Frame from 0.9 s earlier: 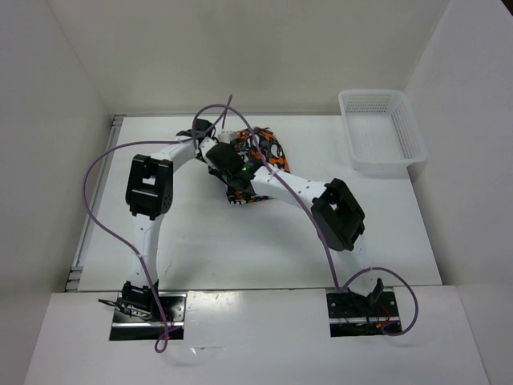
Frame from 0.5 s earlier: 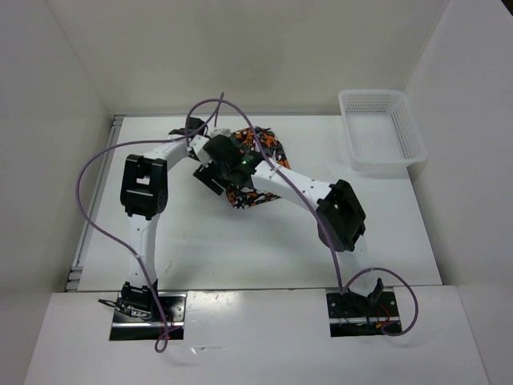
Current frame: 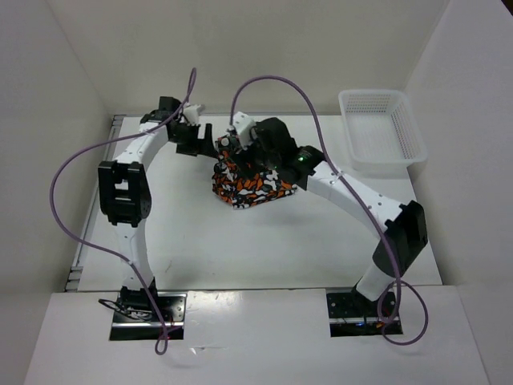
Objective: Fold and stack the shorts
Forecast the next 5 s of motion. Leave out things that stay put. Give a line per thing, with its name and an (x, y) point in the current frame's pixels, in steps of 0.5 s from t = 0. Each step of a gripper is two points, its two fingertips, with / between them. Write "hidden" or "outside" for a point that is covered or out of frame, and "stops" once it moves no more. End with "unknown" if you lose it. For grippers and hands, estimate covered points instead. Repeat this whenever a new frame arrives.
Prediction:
robot's left gripper: (200, 155)/(217, 156) (224, 160)/(238, 164) (223, 148)/(223, 148) (216, 158)/(224, 160) (198, 145)/(218, 149) (203, 191)/(221, 194) (205, 199)/(219, 201) (206, 184)/(224, 187) (216, 191)/(220, 191) (214, 194)/(214, 194) (206, 197)/(223, 198)
robot's right gripper: (240, 167)/(255, 149) (273, 191)/(285, 176) (280, 190)/(280, 190) (268, 211)/(272, 202) (272, 162)/(290, 150) (281, 194)/(297, 187) (279, 181)/(295, 176) (275, 153)/(289, 151) (278, 155)/(284, 154) (280, 149)/(280, 149) (267, 149)/(287, 147)

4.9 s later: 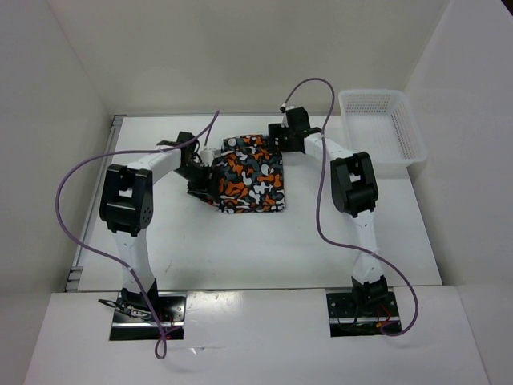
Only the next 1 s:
robot's left gripper: (208, 200)/(220, 201) (193, 162)/(211, 164) (99, 165)/(126, 159)
robot's right gripper: (268, 150)/(286, 149) (279, 142)/(300, 133) (351, 172)/(379, 166)

